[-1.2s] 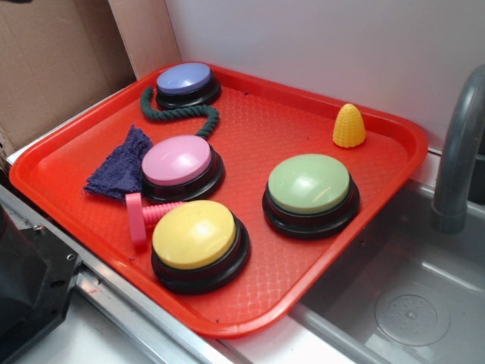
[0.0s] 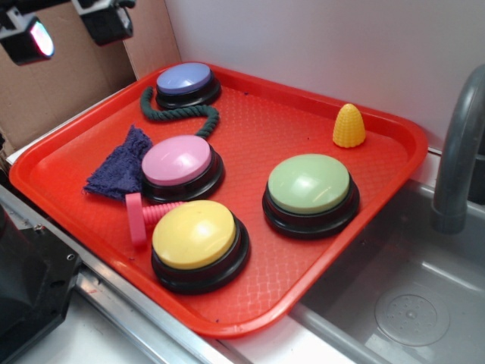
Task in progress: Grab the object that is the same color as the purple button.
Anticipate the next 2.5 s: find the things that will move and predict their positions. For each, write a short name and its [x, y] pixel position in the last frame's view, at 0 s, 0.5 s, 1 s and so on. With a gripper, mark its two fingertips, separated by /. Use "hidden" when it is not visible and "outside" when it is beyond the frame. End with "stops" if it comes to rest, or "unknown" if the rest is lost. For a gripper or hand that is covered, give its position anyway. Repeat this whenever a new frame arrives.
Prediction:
robot's right gripper: [51, 61]/[115, 44] [99, 110]/[155, 92] [123, 149]/[174, 133] [109, 158]/[160, 144] [115, 163]/[151, 153] [120, 163]/[143, 157]

